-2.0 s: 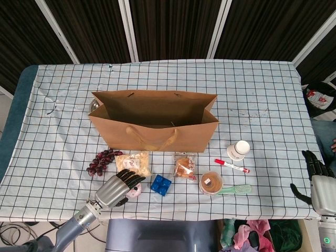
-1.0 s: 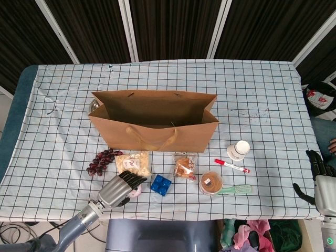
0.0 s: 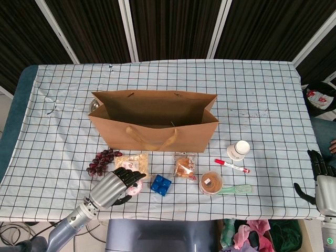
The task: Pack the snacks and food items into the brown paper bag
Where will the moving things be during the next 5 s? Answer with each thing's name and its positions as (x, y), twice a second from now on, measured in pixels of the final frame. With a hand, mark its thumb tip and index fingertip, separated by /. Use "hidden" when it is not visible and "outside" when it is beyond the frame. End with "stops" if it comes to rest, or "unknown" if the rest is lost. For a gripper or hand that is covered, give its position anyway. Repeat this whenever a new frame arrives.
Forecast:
pink donut: (133, 187) (147, 165) (162, 120) (165, 112) (171, 134) hidden hidden hidden hidden hidden hidden
left robot hand: (131, 196)/(146, 175) (144, 176)/(159, 154) (161, 133)/(174, 109) (159, 121)/(176, 89) (128, 135)/(137, 94) (82, 153)/(78, 113) (67, 176)/(65, 141) (83, 179)/(85, 145) (97, 177)/(103, 147) (101, 174)/(107, 149) (97, 170)/(104, 153)

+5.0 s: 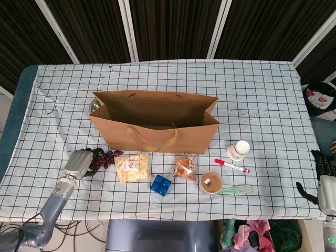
bunch of purple grapes: (103, 160) (104, 159) (101, 160) (95, 159) (92, 158) (104, 148) (133, 121) (146, 106) hidden (166, 130) (166, 130)
left robot hand: (97, 170)/(104, 153) (96, 169)/(102, 152) (94, 168)/(100, 152) (89, 167)/(96, 151) (81, 167)/(94, 150) (90, 158)/(107, 137) (119, 131)/(137, 108) (140, 115)/(150, 84) (127, 125)/(130, 83) (84, 151)/(84, 118) (74, 186)/(77, 153)

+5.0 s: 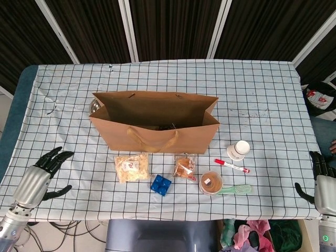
packet of pale yellow snacks: (132, 167) (132, 167) (132, 167) (132, 167) (134, 168) (134, 168) (142, 176) (150, 138) (159, 129) (162, 129) (161, 133)
left robot hand: (71, 186)/(74, 153) (109, 187)/(118, 156) (126, 185)/(138, 155) (131, 183)/(144, 154) (132, 178)/(143, 158) (133, 175)/(141, 160) (138, 184)/(151, 166) (143, 150)/(156, 123) (155, 132)/(166, 96) (138, 122)/(142, 79) (78, 149)/(76, 111)
right robot hand: (296, 183)/(310, 152) (298, 183)/(313, 151) (300, 183)/(315, 151) (300, 183)/(316, 151) (300, 182)/(317, 151) (301, 182)/(317, 151) (301, 182)/(318, 151) (300, 182)/(316, 151) (301, 182)/(317, 150) (301, 182)/(317, 150) (291, 185)/(304, 152)

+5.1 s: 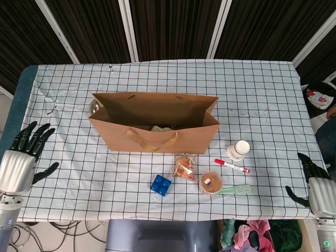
clear jar of brown snacks: (211, 183) (211, 183) (211, 183) (211, 183) (208, 183) (229, 169) (261, 136) (232, 109) (194, 105) (184, 123) (183, 133)
left robot hand: (58, 163)/(55, 129) (44, 178)/(39, 144) (40, 180)/(35, 143) (40, 178)/(36, 142) (40, 178)/(35, 142) (40, 178)/(35, 142) (41, 178)/(37, 142) (41, 178)/(37, 142) (41, 177)/(37, 141) stops
right robot hand: (287, 186)/(298, 153) (254, 198)/(246, 164) (226, 200)/(211, 168) (213, 196)/(198, 168) (209, 195)/(197, 170) (227, 183)/(224, 157) (255, 153)/(263, 121) (229, 128)/(232, 92) (193, 122)/(188, 89) (188, 124)/(182, 84) (214, 142)/(211, 99)

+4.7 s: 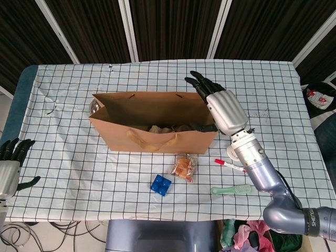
wrapped bread bun: (184, 167) (184, 167) (184, 167) (184, 167) (184, 167) (184, 167) (184, 167) (185, 167) (189, 168) (227, 158) (245, 131)
right robot hand: (190, 124)/(185, 79) (230, 154)/(228, 113) (251, 182)/(248, 145) (204, 192)/(189, 163) (190, 186)/(171, 162) (187, 183)/(167, 163) (186, 181)/(168, 164) (186, 180)/(170, 165) (189, 179)/(176, 164) (224, 169)/(218, 152) (237, 141)/(235, 122)

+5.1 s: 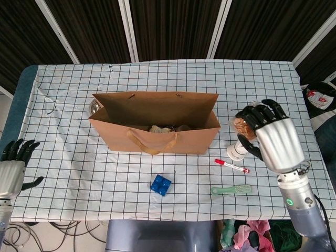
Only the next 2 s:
wrapped bread bun: (248, 124) (188, 101) (167, 122) (165, 126) (165, 126)
left robot hand: (43, 177)/(40, 143) (43, 177)/(40, 143) (42, 177)/(39, 143) (40, 176)/(35, 142) (37, 175)/(30, 141)
right robot hand: (238, 135)/(236, 115) (185, 111)/(177, 89) (166, 123)/(147, 81) (198, 121)/(185, 73) (269, 151)/(267, 109)

